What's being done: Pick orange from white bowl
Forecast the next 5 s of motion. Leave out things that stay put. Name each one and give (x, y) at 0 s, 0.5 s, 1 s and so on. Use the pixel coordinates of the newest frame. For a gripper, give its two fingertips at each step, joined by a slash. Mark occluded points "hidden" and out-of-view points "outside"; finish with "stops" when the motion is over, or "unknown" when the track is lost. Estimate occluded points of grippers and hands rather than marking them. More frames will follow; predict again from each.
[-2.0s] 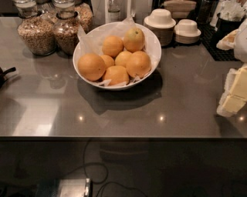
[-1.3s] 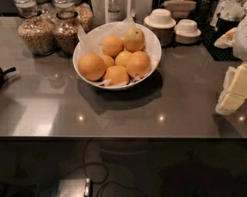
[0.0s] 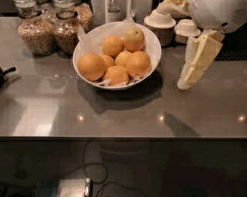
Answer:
robot gripper: (182, 87)/(158, 10) (174, 83)/(152, 16) (166, 79)/(146, 22) (159, 77)/(146, 27) (152, 76)/(145, 33) (142, 75)/(145, 39) (139, 74)/(142, 42) (137, 68)/(139, 48) (137, 69)/(139, 48) (133, 71)/(138, 47) (129, 73)/(137, 47)

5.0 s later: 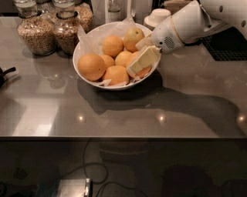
large orange: (139, 65) (138, 65) (138, 65) (140, 63) (142, 62) (143, 61) (143, 61) (147, 58) (153, 57) (162, 56) (172, 56)
robot gripper: (129, 73)/(137, 47) (129, 75)/(137, 51) (129, 78)/(137, 55) (131, 76)/(139, 54) (134, 74)/(141, 53) (135, 73)/(142, 53) (135, 73)/(142, 52) (139, 71)/(146, 49) (144, 71)/(151, 48) (153, 71)/(160, 46) (162, 71)/(169, 43)

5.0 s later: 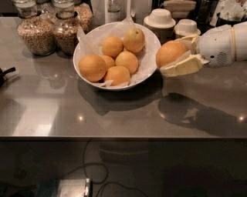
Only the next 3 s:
large orange: (172, 56) (186, 53) (203, 54) (205, 49) (187, 40) (171, 41) (161, 44)
robot gripper: (162, 71)/(169, 43) (175, 74)/(180, 36) (190, 84)/(190, 30) (189, 90)/(184, 17) (171, 90)/(157, 4) (158, 96)/(138, 1) (149, 102)/(126, 2)

